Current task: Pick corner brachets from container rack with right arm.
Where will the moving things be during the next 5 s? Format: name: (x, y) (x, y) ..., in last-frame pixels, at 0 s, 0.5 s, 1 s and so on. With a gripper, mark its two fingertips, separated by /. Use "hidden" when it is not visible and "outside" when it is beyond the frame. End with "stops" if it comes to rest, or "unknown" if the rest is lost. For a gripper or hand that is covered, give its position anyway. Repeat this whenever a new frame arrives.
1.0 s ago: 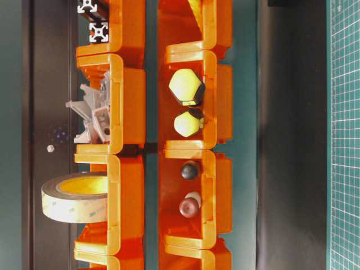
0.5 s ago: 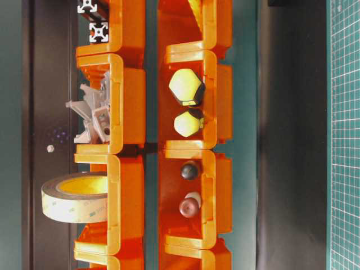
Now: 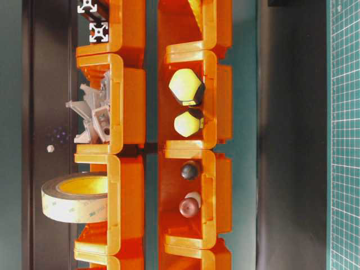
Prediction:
silver corner bracket: (81, 109) (81, 109) (81, 109) (81, 109) (82, 110) (82, 111) (46, 113) (1, 107) hidden hidden (299, 106)
silver corner bracket: (91, 93) (91, 93) (91, 93) (91, 93) (91, 91) (92, 89) (92, 86) stops
black robot gripper: outside outside (31, 73)/(27, 75) (72, 102)/(75, 104) (80, 104)/(81, 106) (88, 105)/(87, 108) (52, 103)/(50, 107) (2, 93)/(1, 97) outside outside (326, 87)/(313, 99)

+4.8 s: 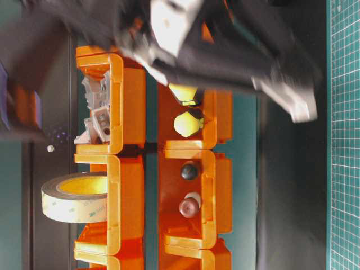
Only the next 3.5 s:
silver corner bracket: (290, 98) (313, 118) (327, 129) hidden hidden hidden hidden hidden
black robot gripper: (318, 78)/(304, 91) (338, 100)/(328, 111) (354, 112)/(334, 123) (359, 110)/(321, 123) (293, 79)/(264, 96) (163, 23)/(155, 42) (112, 0)/(107, 14) outside

